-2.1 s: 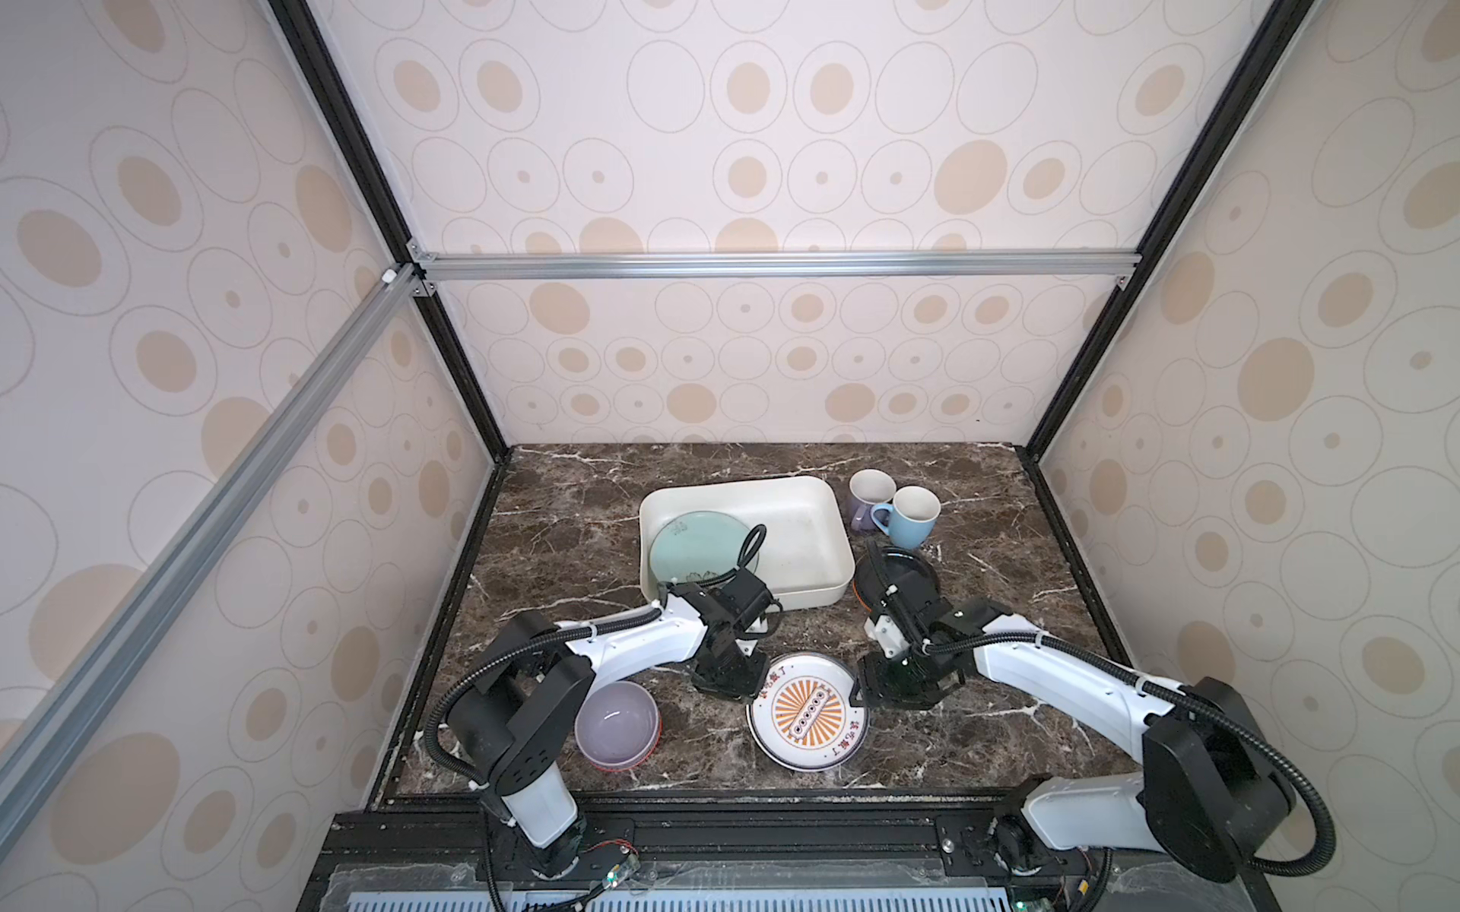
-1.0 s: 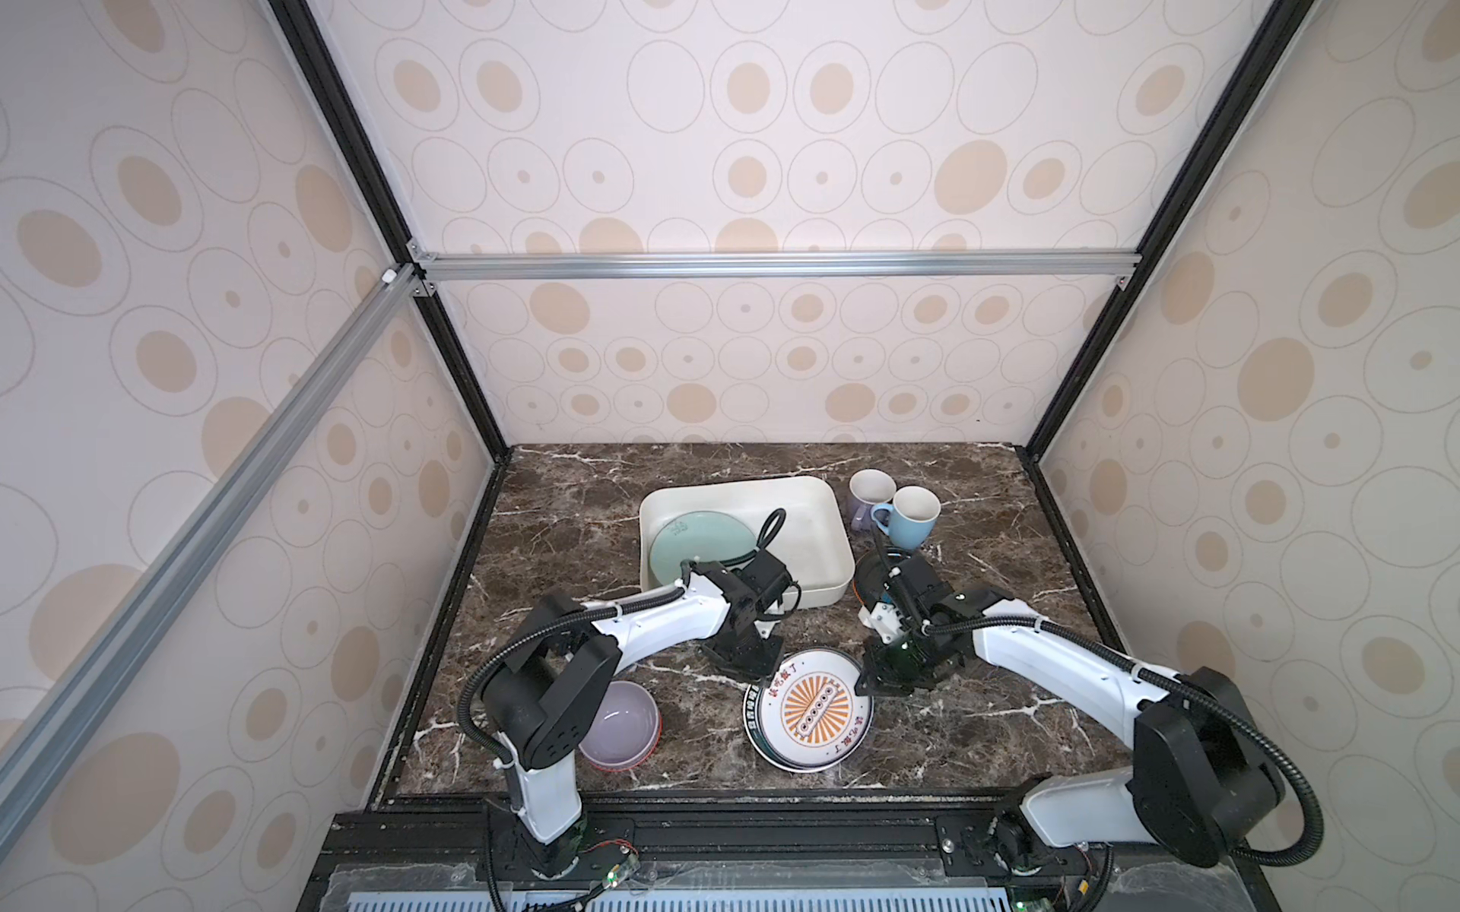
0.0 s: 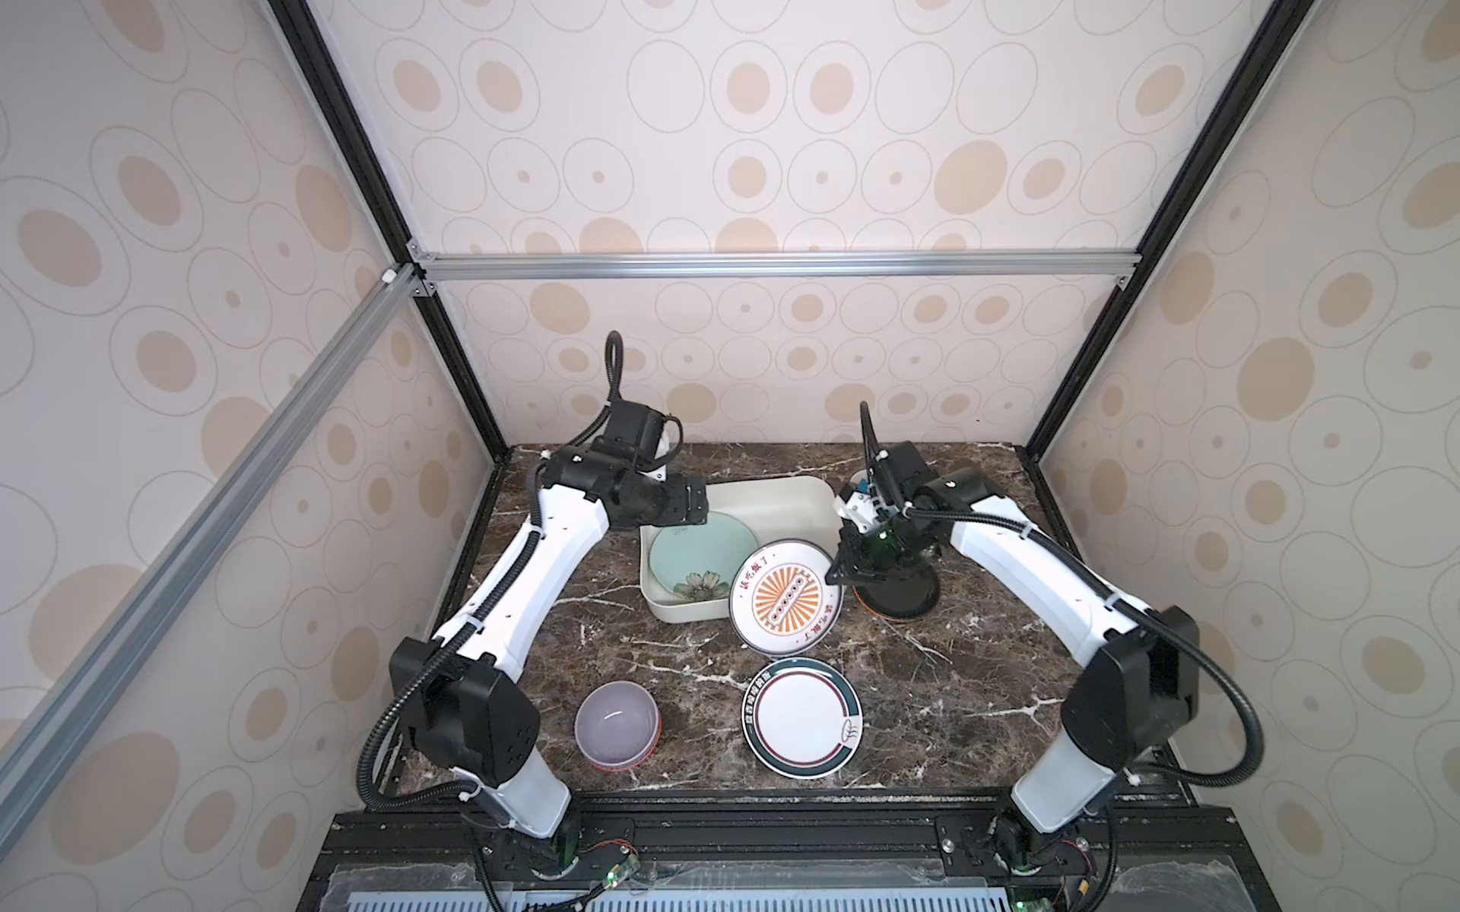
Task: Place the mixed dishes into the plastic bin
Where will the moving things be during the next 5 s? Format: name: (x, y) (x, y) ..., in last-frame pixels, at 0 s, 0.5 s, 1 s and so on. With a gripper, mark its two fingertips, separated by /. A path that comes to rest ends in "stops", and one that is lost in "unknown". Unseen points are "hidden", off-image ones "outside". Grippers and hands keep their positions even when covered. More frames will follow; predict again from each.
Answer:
white plate with orange sunburst: (785, 597) (723, 534) (712, 547) stops
white plate with dark green rim: (803, 716) (803, 716) (803, 716) (803, 716) (803, 716) (803, 716) (803, 716) (804, 717) (806, 727) (799, 715) (773, 637)
left gripper: (703, 520)/(705, 506) (673, 504)/(673, 492) (677, 510)/(677, 498) (681, 516)/(681, 504) (701, 565)/(702, 554) (726, 630)/(730, 618) (751, 694)/(757, 683) (753, 720)/(760, 710) (752, 720)/(759, 711) (740, 691)/(745, 682) (693, 611)/(695, 599)
right gripper: (826, 579)/(835, 584) (760, 522)/(769, 527) (746, 534)/(755, 538) (744, 541)/(761, 549) (772, 585)/(792, 594) (810, 643)/(829, 652) (848, 701)/(866, 710) (848, 721)/(869, 732) (838, 716)/(860, 726) (831, 688)/(846, 695) (804, 611)/(817, 617)

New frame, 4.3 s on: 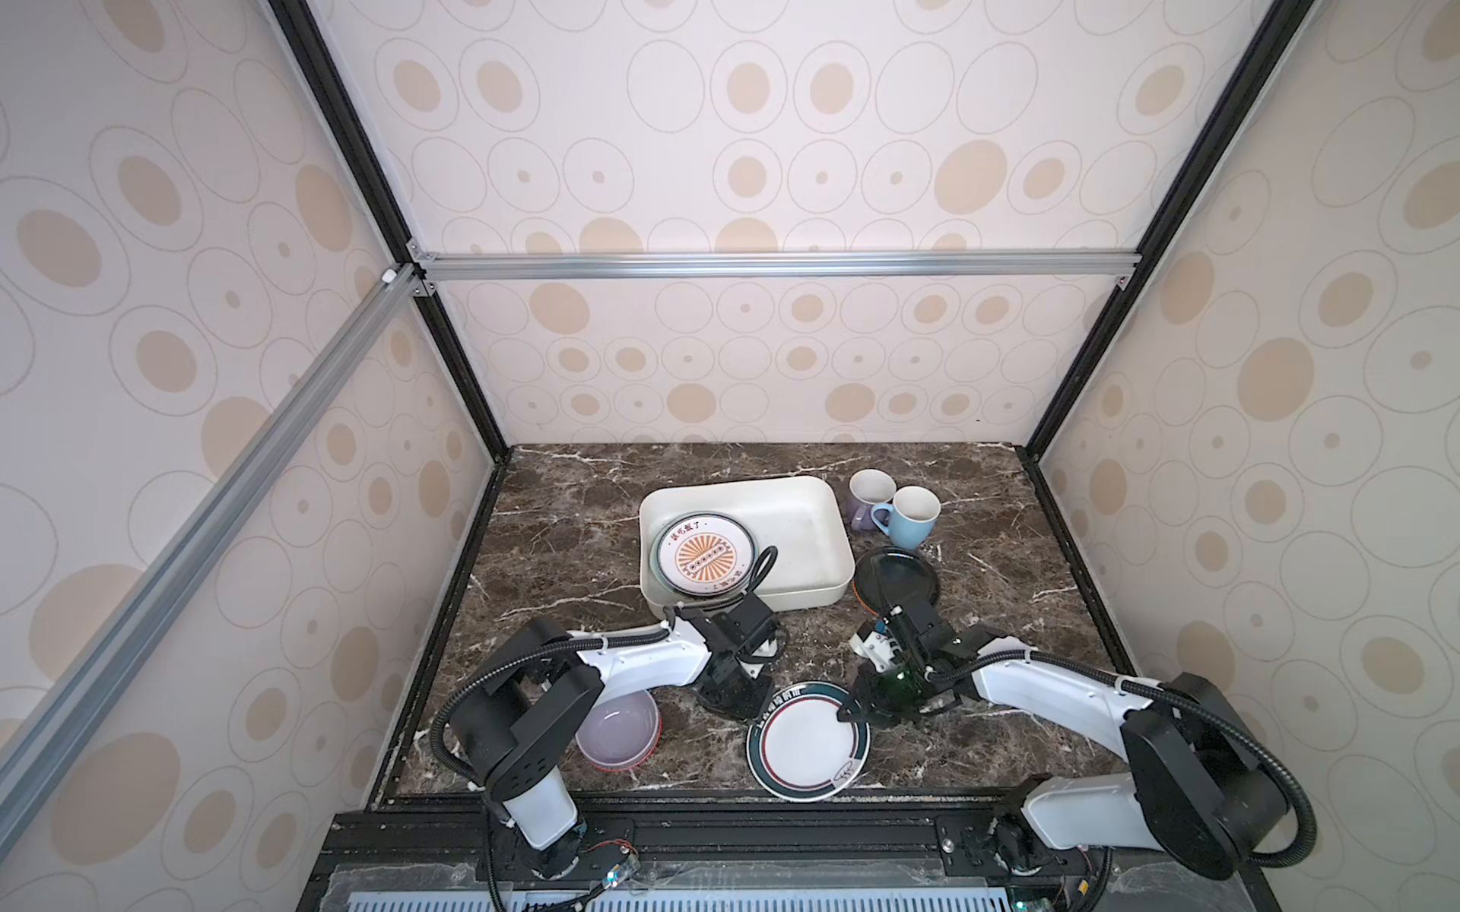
white plate with dark green rim: (808, 741) (782, 663) (756, 585) (727, 549) (706, 546) stops
left gripper: (755, 718)/(762, 709) (709, 637)/(712, 626) (662, 557)/(661, 544) (624, 536)/(622, 523) (609, 548)/(607, 535) (614, 554)/(612, 541) (618, 563)/(616, 549) (618, 565)/(616, 552) (626, 568)/(625, 554) (647, 573)/(646, 560) (663, 580)/(663, 566)
right gripper: (839, 714)/(855, 720) (813, 637)/(827, 643) (786, 560)/(798, 565) (756, 525)/(768, 530) (732, 522)/(744, 527) (728, 533)/(745, 538) (734, 548)/(755, 552) (727, 553)/(750, 555) (741, 564)/(762, 565) (790, 578)/(809, 581) (838, 581)/(856, 586)

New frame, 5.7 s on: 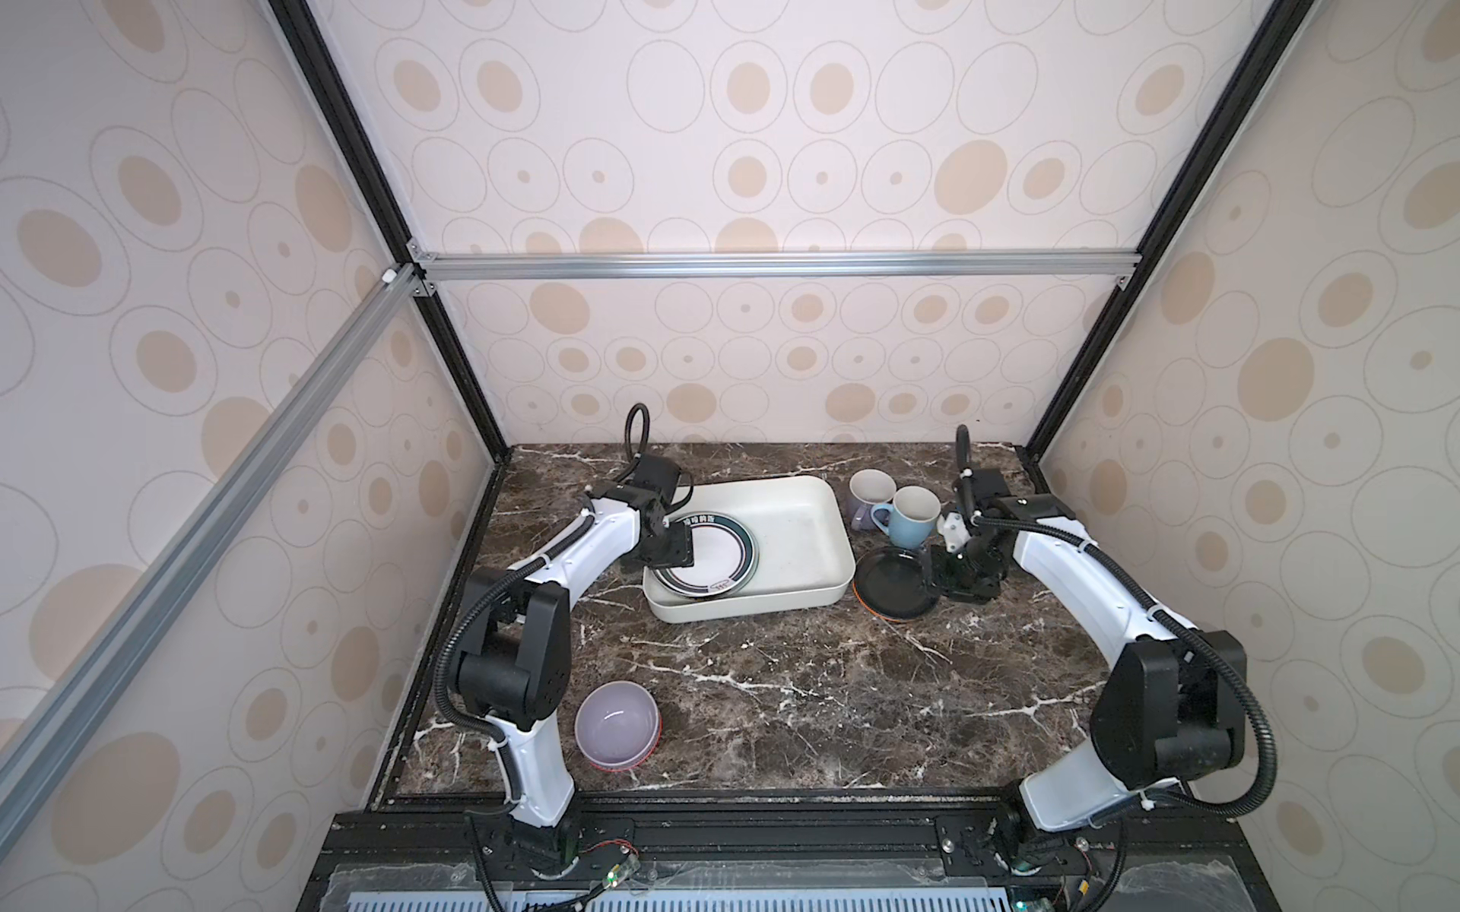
small black plate: (897, 581) (897, 581) (897, 581) (894, 579) (900, 590) (901, 619) (889, 641) stops
small orange plate: hidden hidden hidden (894, 584) (899, 595) (899, 622) (889, 644) stops
left gripper: (691, 565)/(691, 552) (778, 547)/(782, 534) (808, 534)/(812, 520) (783, 533)/(787, 519) (756, 539)/(761, 525) (750, 544)/(754, 531) (746, 549)/(751, 535) (739, 554)/(743, 541) (737, 557)/(741, 543) (770, 565)/(777, 551) (821, 627)/(830, 613)
right gripper: (926, 584)/(942, 597) (938, 593)/(951, 609) (926, 588)/(938, 602) (928, 584)/(938, 597) (938, 592)/(946, 606) (936, 617)/(944, 631) (922, 641)/(931, 654) (922, 640)/(933, 654) (924, 627)/(935, 645) (925, 625)/(936, 646) (938, 636)/(947, 652)

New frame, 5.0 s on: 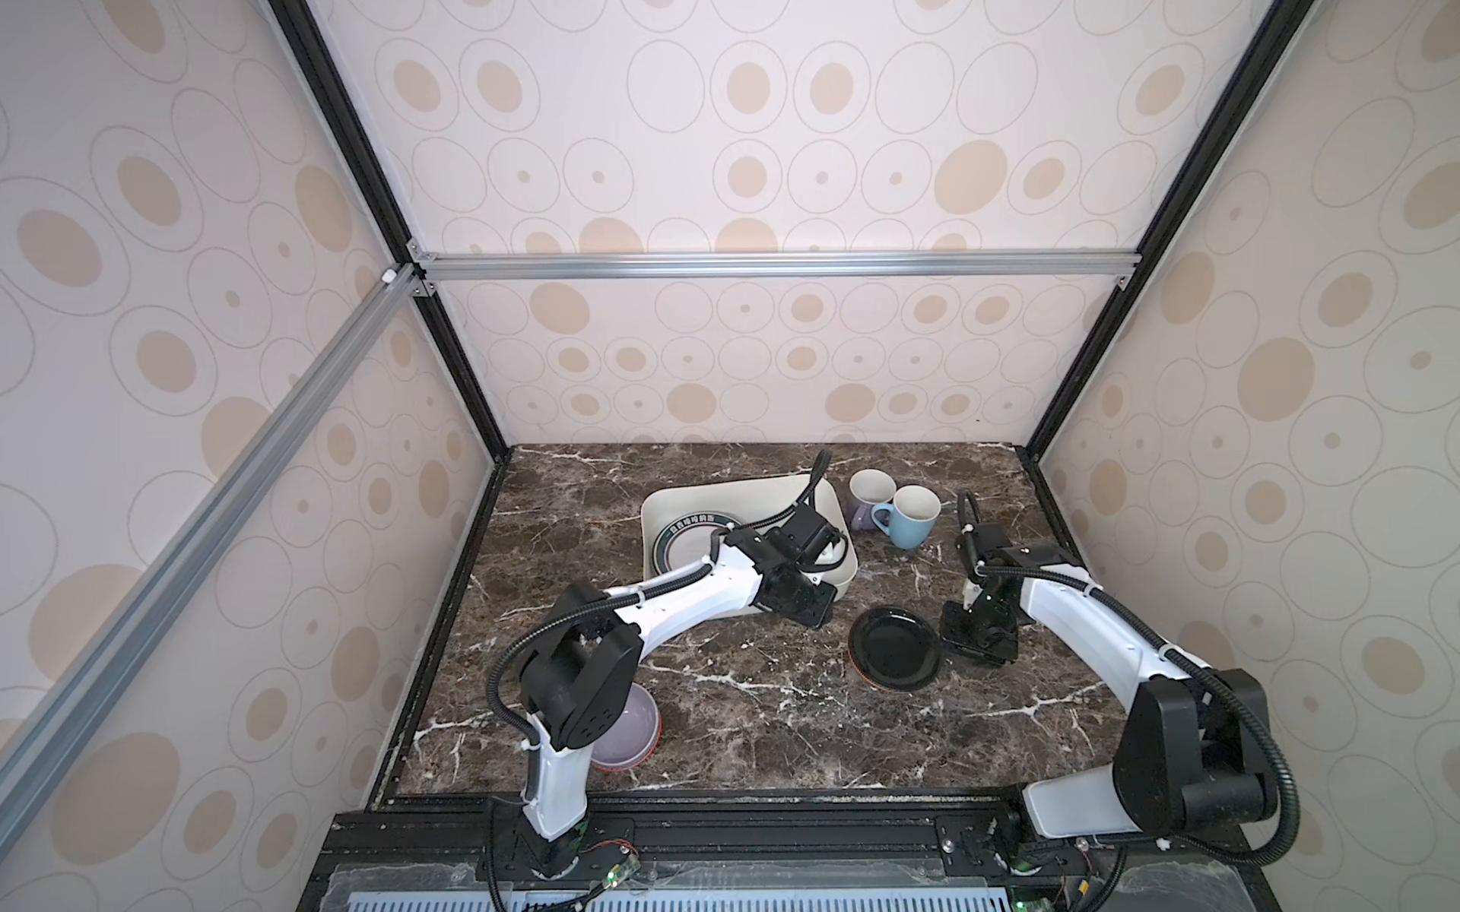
small black plate: (894, 645) (894, 645) (894, 645) (896, 648) (895, 653) (891, 651) (881, 628) (857, 557) (774, 519) (713, 537) (707, 541)
left gripper: (821, 627)/(830, 613) (839, 638)/(849, 625) (862, 636)/(874, 622) (864, 644)/(878, 629) (861, 637)/(872, 623) (860, 629)/(871, 615) (851, 603)/(860, 591) (816, 539)/(823, 528) (738, 513)/(742, 502) (685, 532)/(688, 521) (676, 536)/(680, 525)
right gripper: (938, 636)/(947, 652) (947, 641)/(956, 657) (951, 645)/(960, 661) (954, 648)/(963, 663) (956, 648)/(965, 663) (952, 642)/(961, 658) (953, 626)/(960, 642) (949, 601)/(956, 615) (931, 566)/(939, 580) (877, 551)/(889, 563) (837, 547)/(852, 553)

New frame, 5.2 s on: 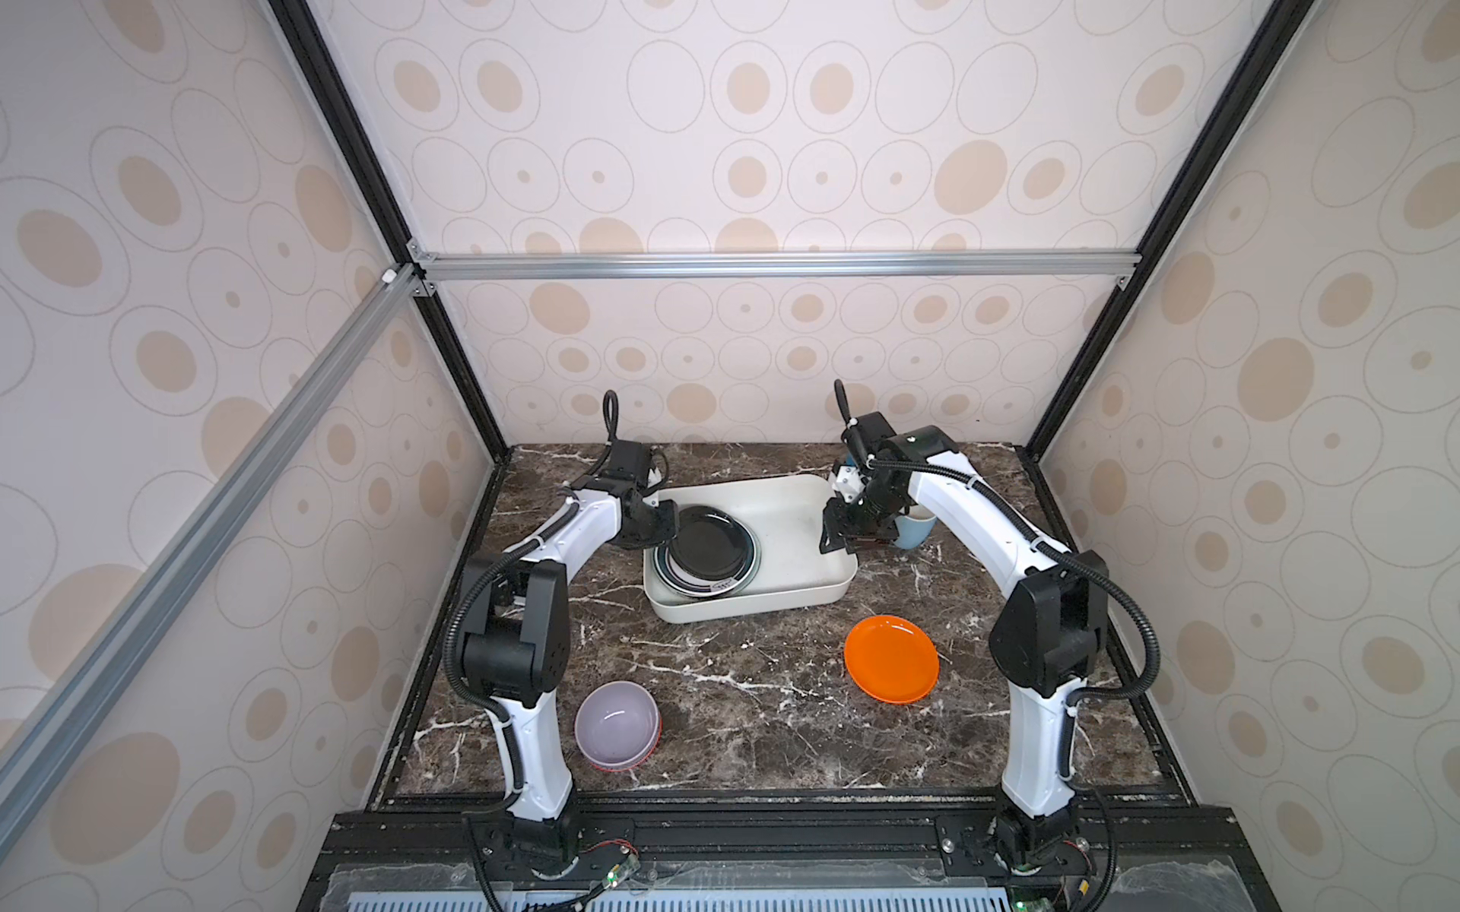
left gripper: (673, 538)/(678, 527) (673, 547)/(680, 531) (700, 536)/(705, 508) (817, 595)/(830, 568) (832, 632)/(849, 606) (838, 646)/(857, 623) (843, 648)/(862, 626) (850, 647)/(865, 627) (848, 642)/(861, 627) (841, 635)/(853, 627) (841, 621)/(852, 616)
right gripper: (821, 545)/(837, 549) (835, 563)/(851, 565) (901, 634)/(919, 636) (917, 675)/(940, 686) (912, 671)/(938, 686) (909, 667)/(938, 686) (908, 665)/(937, 684) (908, 661)/(935, 679) (909, 659)/(933, 675) (912, 665)/(927, 675) (912, 654)/(927, 663)

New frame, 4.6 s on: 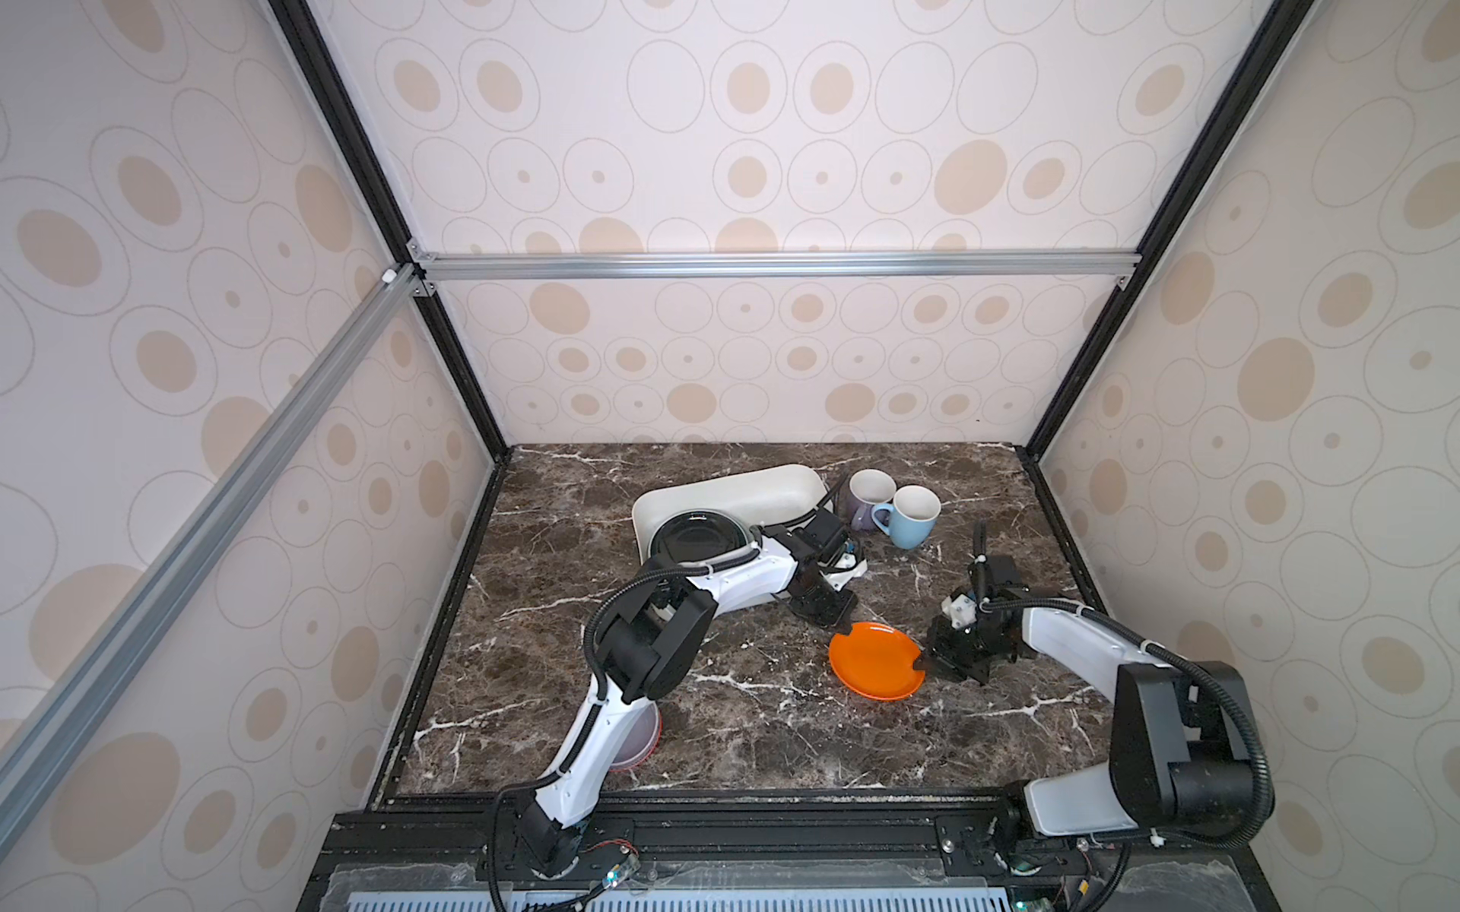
small orange plate: (876, 661) (879, 647) (881, 640) (881, 642) (879, 639) (873, 630) (840, 591) (781, 550) (715, 529) (697, 533) (698, 541)
left gripper: (839, 634)/(851, 627) (841, 618)/(852, 613) (843, 610)/(854, 605) (844, 610)/(855, 606) (842, 606)/(855, 601) (836, 597)/(850, 591) (802, 563)/(813, 556) (742, 528)/(751, 520) (678, 515)/(684, 506) (662, 522)/(669, 513) (661, 530)/(669, 519)
right gripper: (912, 666)/(926, 675) (912, 652)/(928, 661) (908, 643)/(928, 656) (899, 642)/(928, 661) (895, 638)/(928, 660) (892, 632)/(926, 659) (891, 613)/(924, 645) (868, 590)/(902, 620) (824, 568)/(859, 591) (807, 549)/(844, 569) (802, 539)/(842, 558)

